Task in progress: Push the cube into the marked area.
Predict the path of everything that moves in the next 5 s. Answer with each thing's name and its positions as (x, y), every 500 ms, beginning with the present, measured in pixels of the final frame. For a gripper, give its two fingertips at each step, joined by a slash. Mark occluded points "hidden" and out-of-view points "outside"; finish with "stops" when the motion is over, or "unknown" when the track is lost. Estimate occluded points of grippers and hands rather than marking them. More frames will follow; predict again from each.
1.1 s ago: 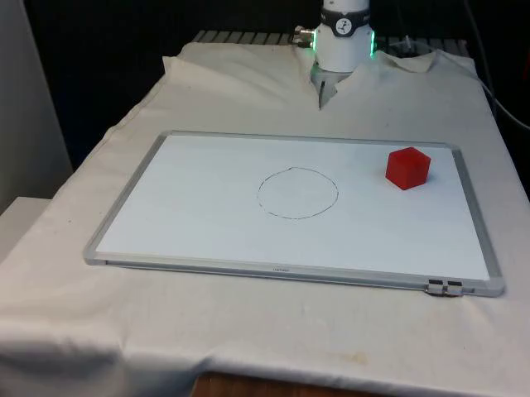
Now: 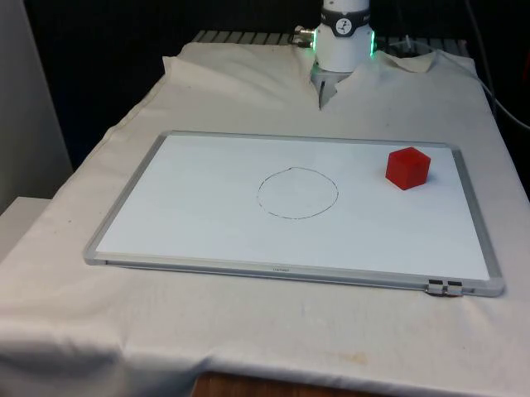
red cube: (408, 168) (408, 168) (408, 168) (408, 168) (408, 168) (408, 168) (408, 168) (408, 168) (407, 169) (404, 170) (397, 172)
black robot gripper: outside outside (423, 4)/(427, 5) (455, 38)/(459, 39) (484, 71)/(488, 72) (496, 106)/(500, 106) (478, 133)/(482, 134) (459, 147)/(462, 147) (439, 160)/(443, 161) (424, 170)/(428, 171) (417, 175)/(420, 175)

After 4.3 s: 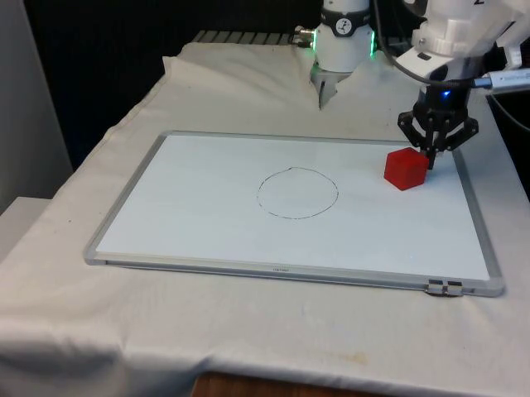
red cube: (407, 169) (400, 171) (392, 174) (386, 177) (382, 179) (377, 180) (366, 181) (353, 180) (332, 179) (312, 178) (296, 177)
black robot gripper: (427, 168)/(431, 169) (420, 173)/(423, 173) (412, 177)/(415, 178) (405, 182)/(408, 183) (401, 184)/(404, 185) (397, 184)/(401, 186) (385, 188)/(389, 189) (372, 184)/(375, 185) (351, 177)/(354, 179) (330, 171)/(334, 173) (317, 166)/(320, 169)

